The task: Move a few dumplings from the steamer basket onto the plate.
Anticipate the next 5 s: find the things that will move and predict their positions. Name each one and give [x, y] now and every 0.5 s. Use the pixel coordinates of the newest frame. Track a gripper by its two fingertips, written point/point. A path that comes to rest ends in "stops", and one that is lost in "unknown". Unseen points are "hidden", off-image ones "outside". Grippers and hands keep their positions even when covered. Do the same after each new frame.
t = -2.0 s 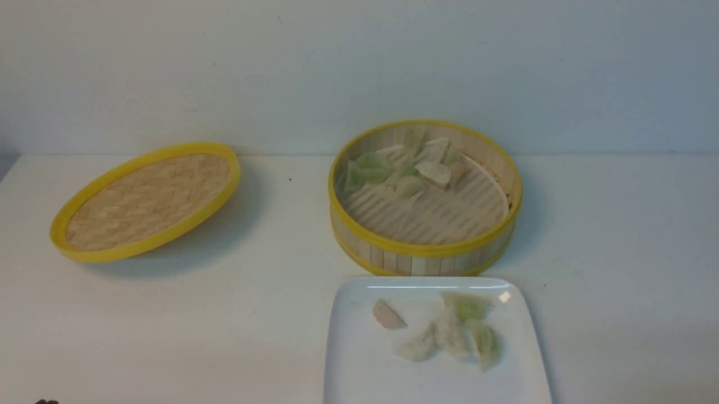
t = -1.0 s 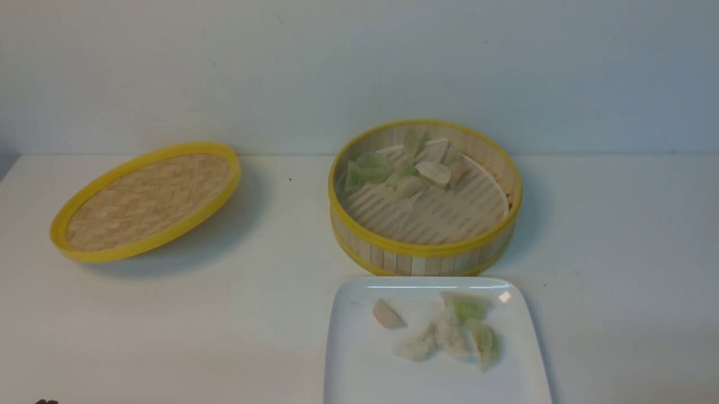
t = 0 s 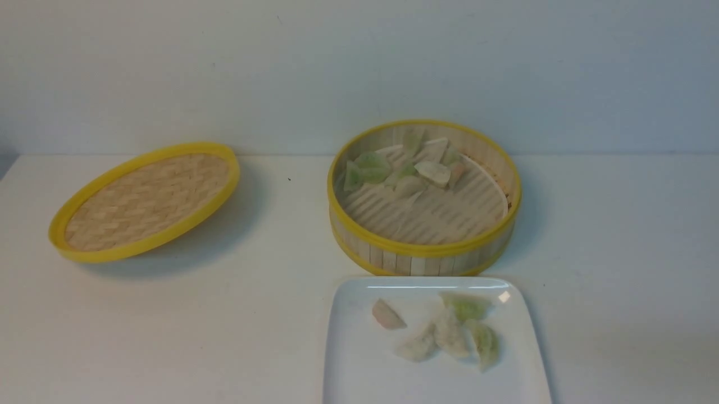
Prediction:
pink dumpling: [456, 173] [456, 173] [456, 173] [456, 173] [456, 173] hidden hidden [483, 136] [511, 124] [495, 321] [457, 386]
robot's left gripper: outside [0, 150]/[0, 150] [172, 288]/[172, 288] [213, 316]/[213, 316] [167, 313]/[167, 313] [124, 319]/[124, 319] [114, 325]/[114, 325] [113, 325]/[113, 325] [115, 315]/[115, 315] [117, 303]/[117, 303] [126, 301]/[126, 301]
robot's right gripper: outside outside outside [550, 112]/[550, 112] [476, 142]/[483, 141] [447, 171]/[474, 167] [443, 172]/[463, 170] [461, 144]/[483, 140] [492, 97]/[516, 91] [473, 338]/[496, 323] [438, 370]/[461, 356]

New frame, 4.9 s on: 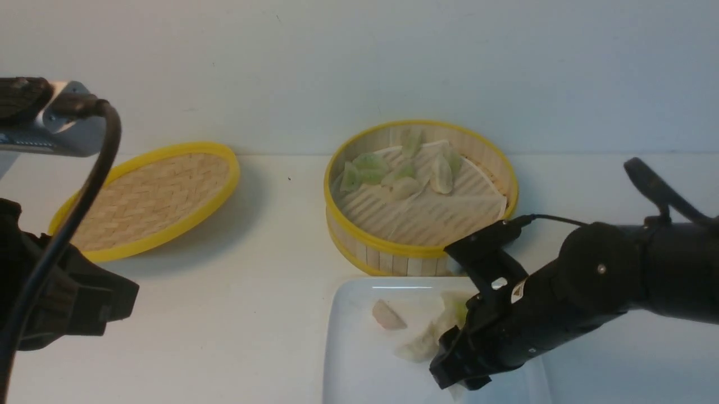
robot's left gripper: [126, 300]/[126, 300] [126, 301]/[126, 301] [204, 203]/[204, 203] [384, 134]/[384, 134] [429, 165]/[429, 165] [410, 164]/[416, 168] [398, 183]/[420, 199] [395, 187]/[403, 195] [389, 148]/[398, 156] [383, 174]/[393, 181] [405, 340]/[415, 350]
robot's right gripper: [439, 372]/[462, 357] [433, 364]/[467, 341] [598, 211]/[624, 193] outside outside outside outside outside outside outside outside

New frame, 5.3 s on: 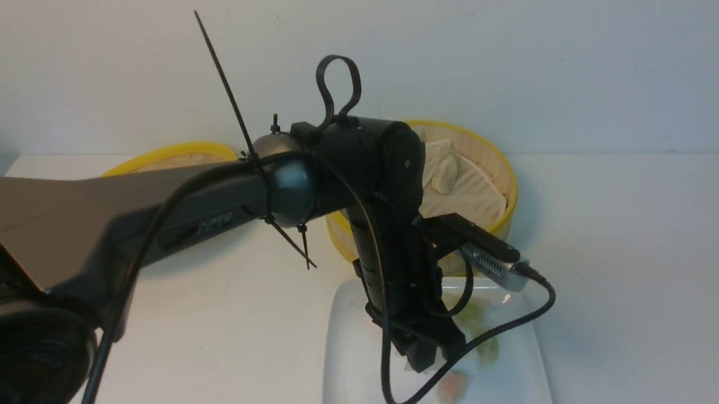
robot's left gripper: [414, 354]/[425, 365] [402, 357]/[423, 378] [418, 240]/[420, 242] [273, 119]/[273, 119] [173, 221]/[173, 221] [159, 260]/[159, 260] [164, 251]/[164, 251] [164, 251]/[164, 251] [125, 278]/[125, 278] [62, 392]/[62, 392] outside

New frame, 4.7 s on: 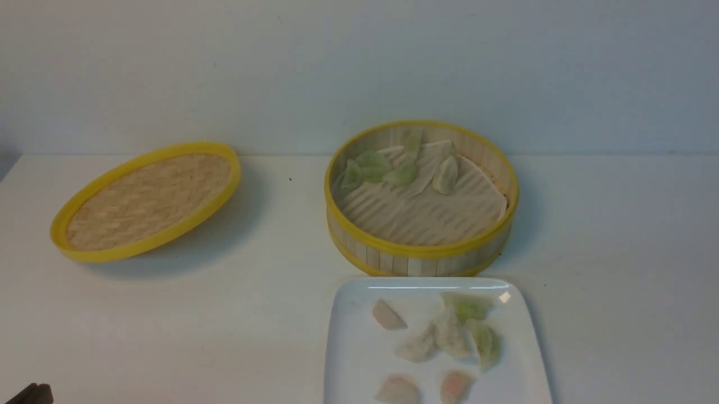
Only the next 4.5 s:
robot's left gripper: [47, 399]/[47, 399] outside stops

